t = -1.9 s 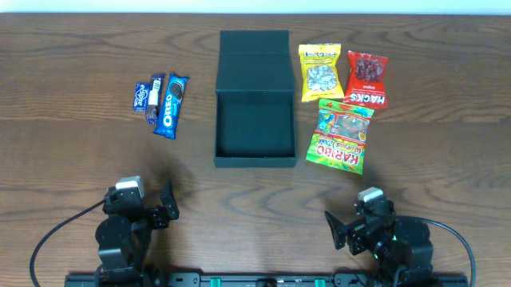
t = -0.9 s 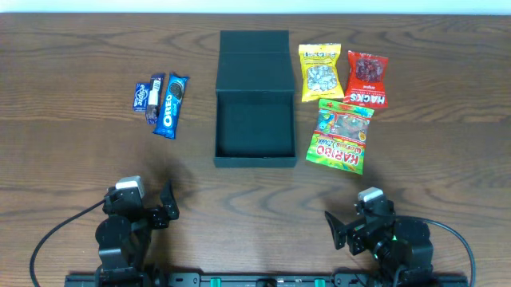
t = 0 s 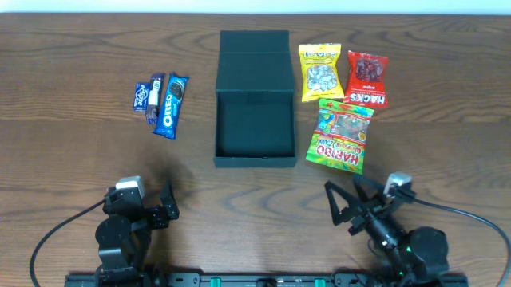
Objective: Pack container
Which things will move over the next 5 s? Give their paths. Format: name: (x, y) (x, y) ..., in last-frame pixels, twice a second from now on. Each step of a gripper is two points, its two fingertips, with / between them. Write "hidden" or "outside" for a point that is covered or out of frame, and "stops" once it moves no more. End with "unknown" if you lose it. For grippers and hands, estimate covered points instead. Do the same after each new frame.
green Haribo candy bag: (340, 136) (340, 136) (340, 136) (336, 128) (333, 119) (270, 104) (263, 129) stops
left gripper: (113, 182)/(168, 180) (113, 182)/(168, 180) (113, 182)/(168, 180) (113, 182)/(168, 180) (113, 182)/(168, 180) (113, 182)/(168, 180) (113, 182)/(168, 180) (113, 182)/(168, 180) (136, 162)/(179, 164) (120, 130)/(176, 132) (134, 99)/(183, 104)
right gripper: (327, 183)/(357, 177) (330, 153)/(363, 150) (327, 126)/(365, 132) (327, 120)/(356, 124) (327, 113)/(346, 117) (268, 110)/(284, 107) (256, 117)/(278, 114) (254, 102)/(295, 97) (275, 88)/(323, 84) (303, 67)/(354, 68) (316, 59)/(369, 61)

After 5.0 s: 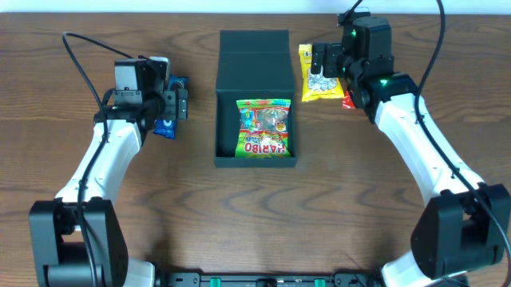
blue Oreo pack: (171, 105) (171, 105) (172, 106) (176, 106) (187, 84) (215, 95) (232, 118) (234, 127) stops
left gripper: (134, 99)/(183, 104) (145, 102)/(188, 106) (155, 103)/(186, 107) (164, 104)/(184, 108) (173, 85)/(193, 88) (201, 92)/(221, 97) (216, 106)/(239, 111) (206, 103)/(238, 109) (168, 87)/(216, 93) (153, 81)/(207, 87) (153, 81)/(207, 87)
right gripper: (316, 59)/(369, 61) (316, 64)/(368, 64) (316, 67)/(367, 68) (316, 68)/(367, 69) (324, 64)/(374, 69) (329, 63)/(378, 69) (329, 64)/(378, 70) (330, 66)/(378, 72) (333, 70)/(378, 76) (350, 72)/(389, 79) (358, 75)/(384, 81)

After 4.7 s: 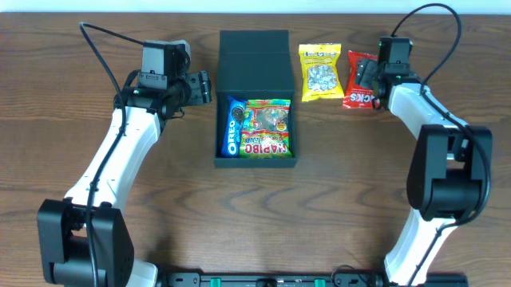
red Hacks candy bag: (366, 80) (365, 80) (351, 61) (337, 41) (276, 80) (268, 103) (263, 116) (263, 116) (265, 116) (268, 115) (269, 113)
left gripper: (153, 81)/(207, 87) (153, 81)/(207, 87) (139, 79)/(193, 82) (124, 77)/(179, 77) (94, 75)/(150, 71) stops
right gripper: (360, 73)/(397, 81) (356, 77)/(375, 81) (345, 65)/(363, 67) (333, 53)/(351, 53) (279, 79)/(288, 72) (271, 97)/(279, 89) (253, 91)/(279, 92) (257, 120)/(262, 113) (258, 123)/(263, 117) (269, 99)/(274, 93) (288, 77)/(307, 75)

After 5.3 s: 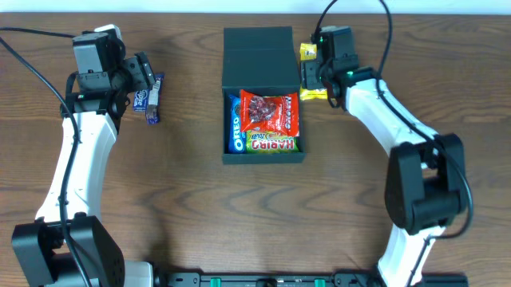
yellow Hacks candy bag: (320, 72) (321, 69) (317, 65) (284, 58) (255, 115) (259, 126) (259, 129) (261, 130) (266, 131) stops
right gripper: (306, 74)/(343, 74) (308, 76)/(334, 76) (309, 78)/(323, 77) (294, 77)/(301, 70) (269, 116)/(274, 108) (268, 130)/(274, 122) (263, 129)/(270, 122) (265, 127)/(271, 120) (272, 129)/(278, 122) (271, 125)/(276, 119) (266, 121)/(271, 116)

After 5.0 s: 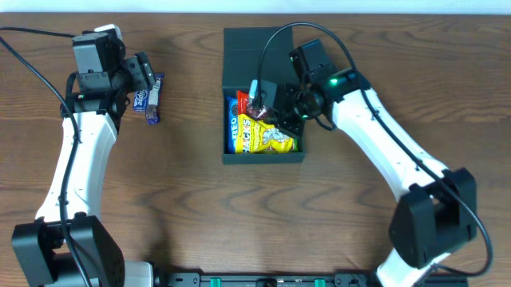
dark blue chocolate bar: (155, 98) (155, 98) (155, 98) (155, 98) (155, 98) (155, 98) (155, 98) (160, 98) (161, 97) (164, 97) (196, 106)
left gripper: (94, 75)/(150, 71) (94, 75)/(150, 71) (94, 75)/(150, 71) (94, 75)/(150, 71) (106, 81)/(153, 80) (126, 91)/(160, 93) (148, 100)/(172, 103) (154, 100)/(171, 102) (155, 100)/(169, 102) (159, 99)/(172, 102) (190, 105)/(204, 108)
right gripper: (266, 121)/(271, 116) (262, 135)/(267, 129) (257, 126)/(263, 121) (255, 125)/(260, 119) (254, 108)/(269, 112) (253, 84)/(279, 101) (253, 84)/(279, 101) (253, 84)/(279, 102) (254, 85)/(280, 103) (276, 74)/(297, 91) (299, 66)/(336, 74)

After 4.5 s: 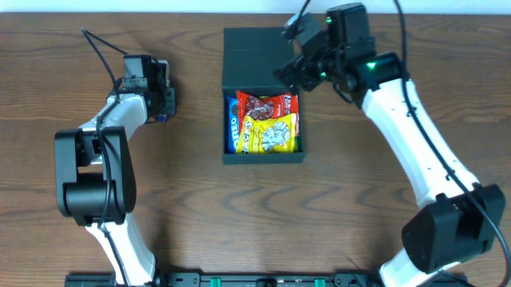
dark blue chocolate bar: (162, 96) (194, 105) (226, 113) (231, 124) stops
small blue Eclipse gum pack: hidden hidden (141, 96) hidden hidden hidden hidden hidden hidden hidden (256, 120)
left gripper: (157, 99)/(170, 101) (188, 104)/(202, 107) (220, 110)/(234, 114) (190, 101)/(212, 104) (134, 83)/(162, 84) (132, 93)/(160, 94) (133, 96)/(156, 96) (138, 88)/(160, 89) (162, 80)/(182, 79) (204, 105)/(222, 97) (246, 129)/(262, 115)
right gripper: (275, 74)/(295, 92) (297, 66)/(334, 75) (320, 59)/(373, 58) (322, 58)/(375, 57) (322, 58)/(375, 57) (322, 58)/(375, 57) (322, 58)/(375, 57) (322, 58)/(376, 57) (326, 57)/(380, 57) (338, 55)/(392, 54) (350, 52)/(403, 52)

